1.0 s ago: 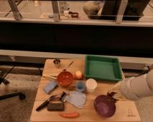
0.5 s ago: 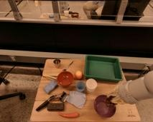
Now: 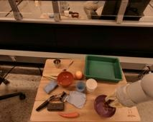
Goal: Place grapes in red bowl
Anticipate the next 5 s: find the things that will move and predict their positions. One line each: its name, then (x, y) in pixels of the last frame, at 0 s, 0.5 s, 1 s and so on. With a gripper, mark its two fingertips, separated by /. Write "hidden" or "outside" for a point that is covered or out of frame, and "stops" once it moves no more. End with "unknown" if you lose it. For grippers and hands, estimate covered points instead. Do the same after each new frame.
bunch of dark grapes: (108, 105) (107, 107) (106, 107) (106, 108) (106, 108) (105, 108) (105, 108) stops
robot's right gripper: (109, 101)/(108, 100) (107, 102)/(106, 101) (106, 103)/(105, 102) (106, 105)/(105, 104) (105, 105)/(104, 104) (104, 105)/(103, 104) (104, 104)/(103, 103) (104, 104)/(104, 103) (104, 105)/(104, 103) (106, 109)/(101, 100) (111, 114)/(99, 95)

